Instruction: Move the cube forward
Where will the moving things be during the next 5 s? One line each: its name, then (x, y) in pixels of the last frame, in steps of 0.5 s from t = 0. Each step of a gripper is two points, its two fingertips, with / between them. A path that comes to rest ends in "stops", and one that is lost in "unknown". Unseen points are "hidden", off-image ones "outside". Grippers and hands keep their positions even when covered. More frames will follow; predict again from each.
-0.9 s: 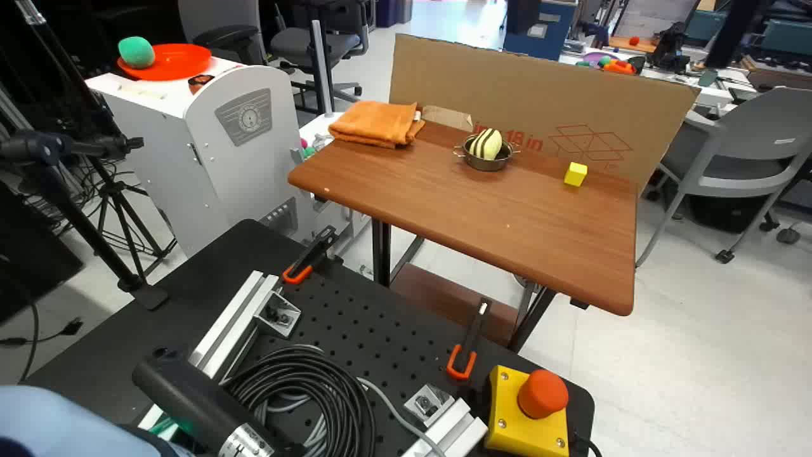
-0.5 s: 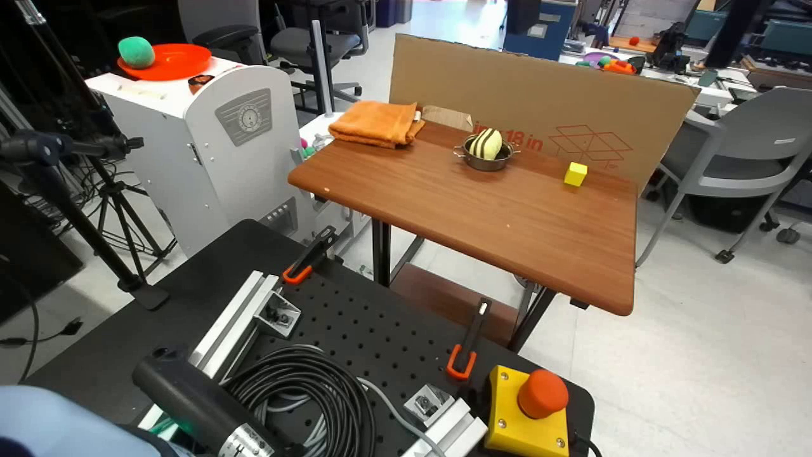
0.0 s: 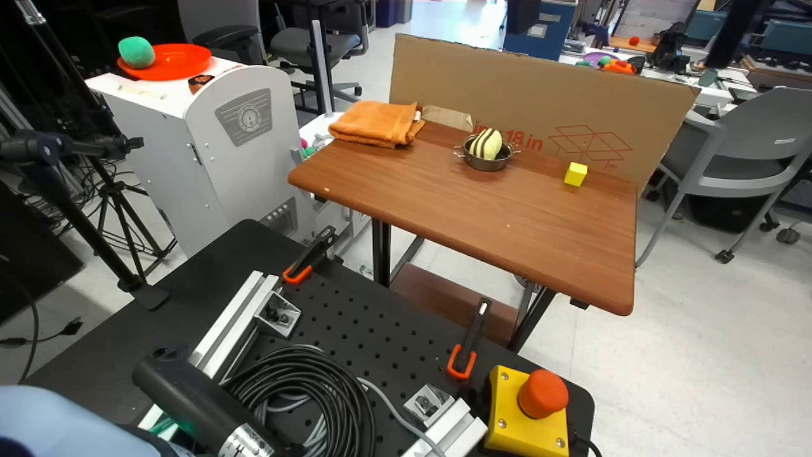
yellow cube: (576, 174) (576, 174) (576, 174) (576, 174) (576, 174) (576, 174) (576, 174) (576, 174) (576, 171) (577, 167) (564, 197)
gripper: (717, 58)/(531, 32) (684, 78)/(515, 52) (550, 122)/(455, 108) (548, 129)/(476, 121) (595, 130)/(532, 123) (628, 141)/(569, 137) (613, 173)/(560, 168) (593, 180)/(549, 174) (578, 179)/(561, 176) (587, 173)/(568, 172) (578, 192)/(557, 190)

